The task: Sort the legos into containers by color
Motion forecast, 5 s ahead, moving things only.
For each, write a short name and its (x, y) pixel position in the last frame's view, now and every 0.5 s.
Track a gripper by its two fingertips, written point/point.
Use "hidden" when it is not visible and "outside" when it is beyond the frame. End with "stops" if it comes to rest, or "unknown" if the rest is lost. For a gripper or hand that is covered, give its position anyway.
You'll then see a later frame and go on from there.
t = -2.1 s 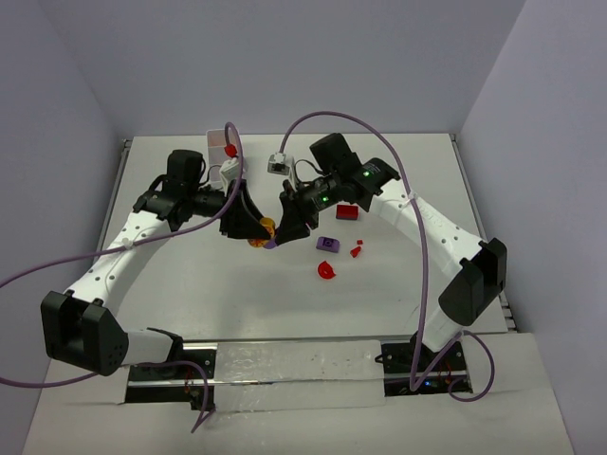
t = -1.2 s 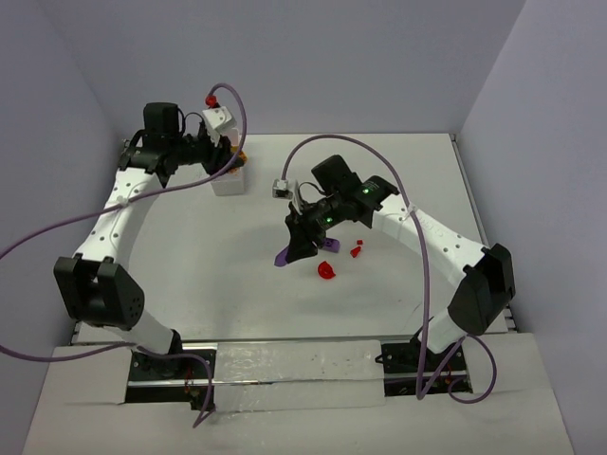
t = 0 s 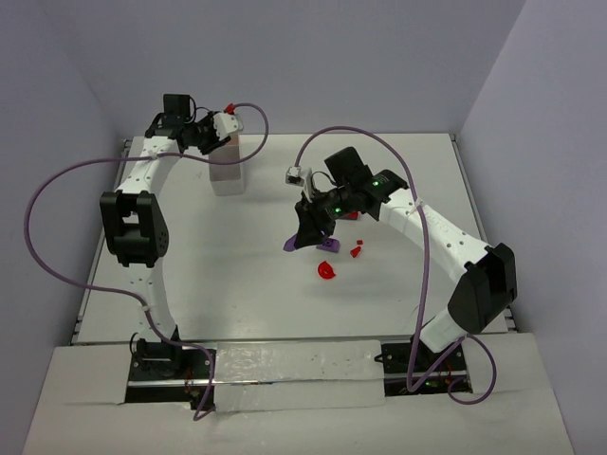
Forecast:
purple rounded lego: (292, 243) (294, 243) (294, 243) (293, 244) (293, 245) (288, 237) (280, 210) (279, 203) (277, 206) (278, 209) (274, 204)
robot's left gripper: (222, 135)/(225, 144) (223, 134)/(226, 142) (224, 134)/(227, 142) (224, 131)/(227, 140) (225, 126)/(231, 143) (226, 116)/(234, 131) (246, 195)/(250, 212) (271, 210)/(272, 228) (272, 205)/(276, 218) (273, 199)/(277, 215) (285, 207)/(286, 214)
robot's right gripper: (295, 245)/(299, 237) (296, 244)/(299, 236) (297, 245)/(300, 237) (296, 247)/(299, 239) (295, 247)/(299, 239) (291, 238)/(295, 232) (284, 206)/(286, 206) (281, 202)/(283, 206) (282, 202)/(283, 206) (281, 207)/(283, 211) (280, 208)/(281, 213)

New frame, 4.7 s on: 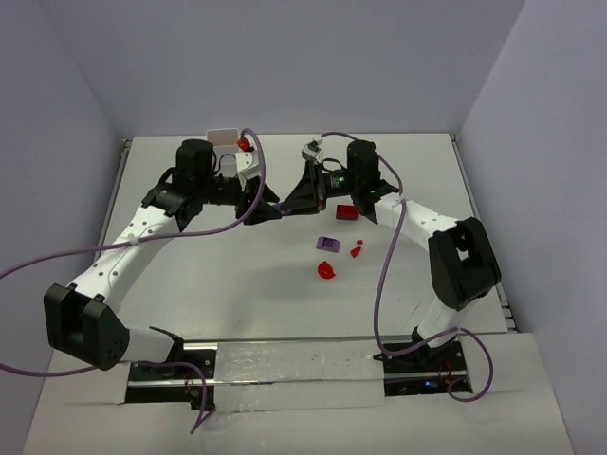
purple rounded lego: (279, 209) (270, 200) (251, 176) (223, 136) hidden hidden hidden hidden hidden hidden hidden
purple printed lego brick: (328, 245) (328, 245) (328, 245) (328, 245) (328, 245) (328, 245) (328, 245) hidden hidden (279, 215) hidden
robot's left gripper: (280, 200)/(282, 215) (284, 207)/(285, 214) (232, 161)/(236, 167) (219, 145)/(222, 150) (219, 149)/(221, 154) (222, 152)/(224, 157) (224, 148)/(228, 158) (226, 120)/(233, 134) (219, 147)/(226, 155) (232, 192)/(239, 194) (250, 209)/(256, 208)
robot's right gripper: (280, 208)/(281, 212) (280, 208)/(281, 213) (294, 198)/(306, 202) (319, 210)/(340, 197) (332, 231)/(354, 215) (334, 235)/(354, 216) (327, 244)/(341, 226) (327, 250)/(337, 233) (327, 254)/(332, 244) (281, 225)/(285, 214) (268, 230)/(272, 218)

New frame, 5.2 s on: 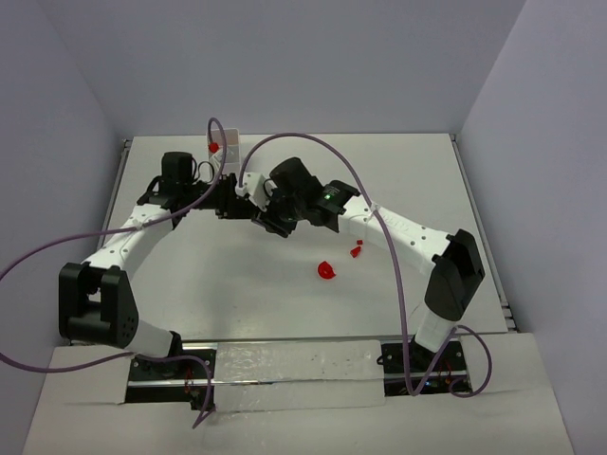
purple printed lego brick: hidden hidden hidden (239, 188) (230, 173) (221, 158) (220, 154) hidden hidden hidden hidden
robot's left gripper: (259, 214)/(264, 214) (263, 217)/(266, 217) (267, 220)/(269, 220) (231, 186)/(235, 185) (206, 151)/(211, 148) (210, 147)/(213, 143) (215, 156)/(219, 151) (212, 154)/(223, 139) (221, 127)/(239, 124) (234, 148)/(249, 152) (235, 150)/(250, 154)
robot's right gripper: (267, 230)/(272, 218) (269, 230)/(273, 219) (270, 232)/(274, 220) (277, 226)/(294, 199) (303, 208)/(324, 186) (310, 205)/(333, 185) (318, 207)/(341, 188) (320, 208)/(342, 189) (338, 216)/(355, 196) (342, 212)/(351, 193) (345, 219)/(351, 203)

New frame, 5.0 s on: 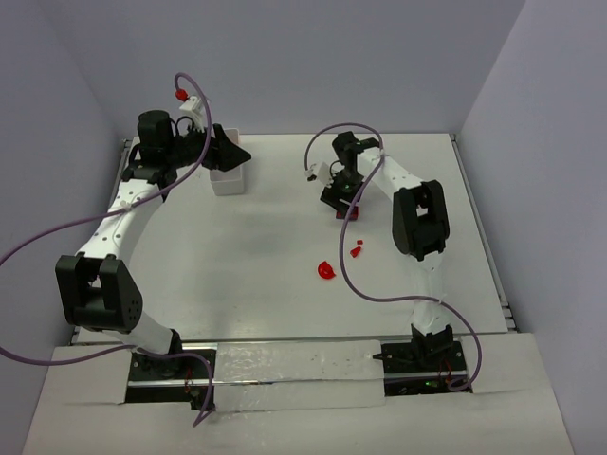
red rectangular lego brick: (347, 211) (347, 211) (326, 196) (305, 193) (289, 202) (287, 206) (286, 208) (287, 209) (290, 210) (295, 206) (299, 201)
dark blue lego plate: (347, 217) (347, 217) (324, 201) (299, 196) (283, 205) (282, 210) (282, 212) (283, 214) (281, 218) (273, 222) (241, 186)
robot's left gripper: (235, 150)/(250, 154) (234, 151)/(249, 154) (234, 175)/(252, 179) (250, 187)/(258, 198) (273, 199)/(277, 209) (276, 200)/(278, 206) (278, 200)/(279, 205) (279, 204)/(280, 207) (281, 207)/(281, 210) (271, 212)/(272, 215) (235, 188)/(242, 190)
robot's right gripper: (345, 219)/(351, 203) (347, 216)/(350, 207) (331, 208)/(335, 201) (302, 191)/(303, 188) (288, 203)/(289, 202) (286, 209)/(286, 207) (285, 209)/(285, 207) (284, 210)/(285, 207) (283, 209)/(284, 207) (288, 206)/(288, 203) (293, 198)/(296, 195)

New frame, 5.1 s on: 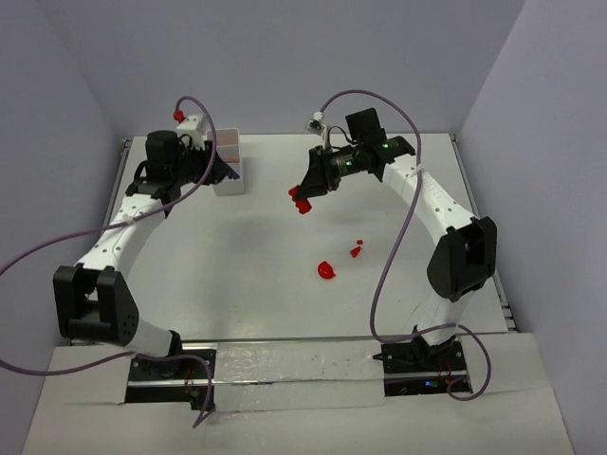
red rectangular lego brick: (301, 199) (303, 196) (304, 195) (301, 197) (296, 199) (292, 202) (296, 203) (301, 202) (301, 202) (288, 198) (264, 190)
dark blue lego plate: (230, 173) (219, 151) (223, 153) (224, 160) (224, 160) (224, 160) (224, 160) hidden hidden hidden hidden
robot's left gripper: (222, 167)/(230, 168) (209, 149)/(217, 148) (214, 147)/(225, 145) (223, 144)/(241, 146) (245, 176)/(248, 178) (262, 182)/(267, 186) (269, 193)/(281, 198) (281, 192)/(298, 198) (285, 201)/(302, 206) (294, 204)/(299, 205) (255, 194)/(260, 195)
robot's right gripper: (295, 196)/(299, 193) (298, 193)/(302, 189) (298, 192)/(303, 189) (296, 193)/(301, 190) (291, 195)/(295, 194) (287, 196)/(291, 196) (292, 195)/(298, 201) (300, 196)/(306, 205) (300, 195)/(305, 204) (298, 194)/(304, 203) (296, 182)/(310, 206)

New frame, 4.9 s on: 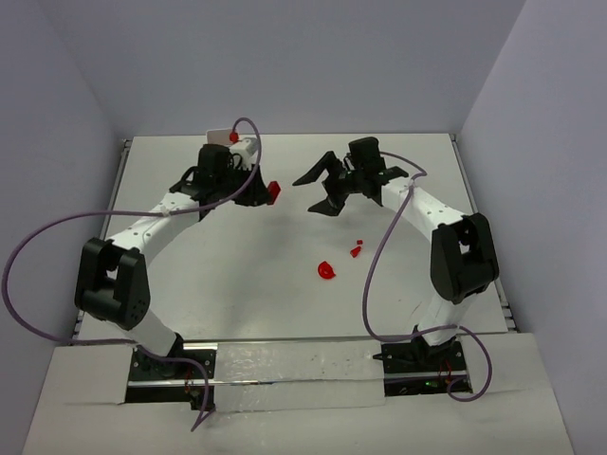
red rectangular lego brick: (272, 192) (224, 177) (232, 167) (221, 161) (216, 160) (223, 174) (222, 181) (220, 176) (217, 171) (221, 174) (227, 178)
robot's left gripper: (266, 197)/(272, 198) (219, 177)/(225, 177) (231, 172)/(236, 172) (215, 166)/(221, 166) (216, 162)/(221, 162) (220, 178)/(226, 176) (220, 186)/(224, 181) (223, 181)/(226, 175) (216, 174)/(219, 169) (215, 178)/(222, 162) (208, 153)/(225, 141)
robot's right gripper: (295, 184)/(309, 208) (299, 175)/(314, 197) (299, 174)/(315, 196) (300, 173)/(314, 195) (299, 172)/(314, 194) (299, 172)/(314, 194) (302, 171)/(316, 194) (302, 172)/(316, 195) (301, 172)/(316, 195) (302, 174)/(317, 196) (311, 180)/(333, 190)

